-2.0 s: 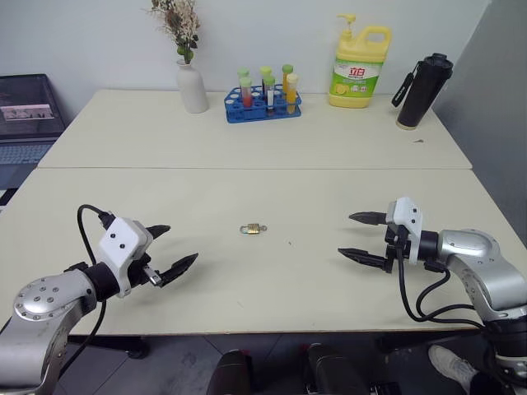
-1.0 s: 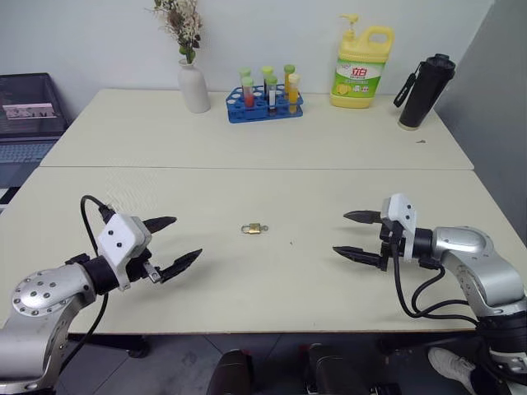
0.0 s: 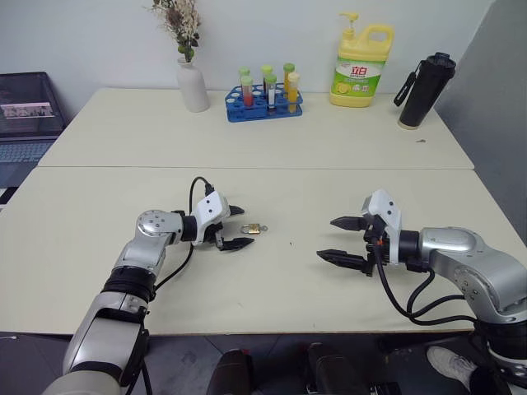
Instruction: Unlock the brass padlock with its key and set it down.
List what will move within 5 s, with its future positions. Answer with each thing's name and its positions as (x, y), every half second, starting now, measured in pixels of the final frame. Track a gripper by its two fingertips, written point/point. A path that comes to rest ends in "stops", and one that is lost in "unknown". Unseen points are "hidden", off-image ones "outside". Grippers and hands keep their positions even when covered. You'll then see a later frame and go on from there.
brass padlock: (251, 229) (252, 234) (253, 240) (262, 236) (270, 247) stops
small silver key: (263, 228) (264, 234) (265, 239) (276, 234) (284, 246) stops
left gripper: (245, 211)/(254, 239) (252, 222)/(258, 243) (260, 232)/(261, 247) (272, 227)/(272, 242) (281, 238)/(279, 253) (284, 237)/(281, 252) (284, 235)/(281, 250) stops
right gripper: (330, 222)/(316, 253) (330, 221)/(316, 252) (329, 219)/(316, 252) (322, 220)/(312, 251) (301, 225)/(292, 254) (291, 233)/(283, 252) (285, 240)/(282, 249) (284, 242)/(282, 248) (282, 244)/(282, 247) (284, 244)/(283, 247) (294, 236)/(287, 261)

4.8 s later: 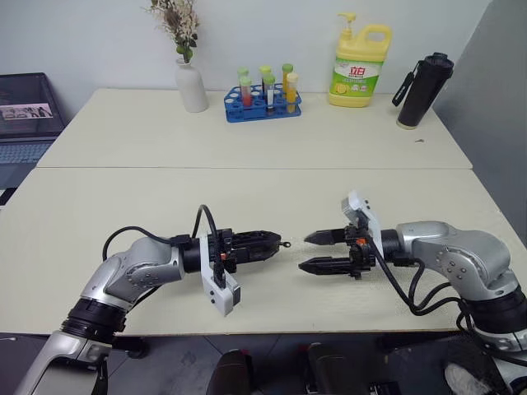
brass padlock: (270, 245) (271, 242) hidden hidden hidden (282, 226) stops
left gripper: (282, 236)/(279, 249) (282, 233)/(280, 246) (282, 232)/(280, 246) (282, 232)/(280, 246) (271, 226)/(273, 257) (253, 219)/(257, 245) (249, 215)/(250, 218) (268, 219)/(269, 222) (274, 223)/(275, 226) (276, 225)/(277, 228) (273, 218)/(274, 221)
right gripper: (304, 239)/(298, 266) (280, 230)/(270, 254) (275, 233)/(269, 249) (271, 236)/(268, 244) (279, 229)/(277, 236) (284, 223)/(281, 230) (280, 221)/(278, 228) (279, 220)/(277, 228) (280, 221)/(278, 229) stops

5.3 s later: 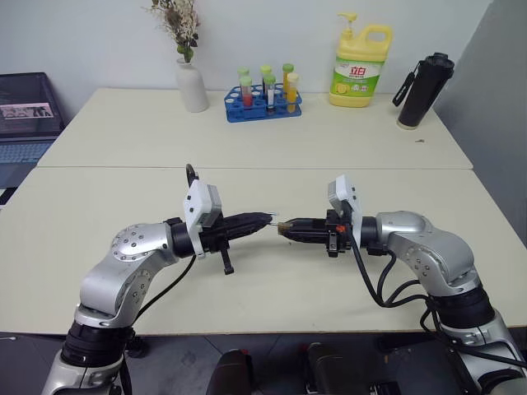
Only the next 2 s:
brass padlock: (280, 225) (282, 235) (283, 247) (285, 260) (284, 261)
left gripper: (272, 216)/(273, 219) (265, 227)/(265, 242) (258, 238)/(258, 267) (251, 249)/(251, 292) (221, 243)/(231, 280)
right gripper: (281, 224)/(279, 232) (282, 234)/(280, 241) (282, 247)/(279, 252) (282, 259)/(279, 263) (322, 230)/(316, 265)

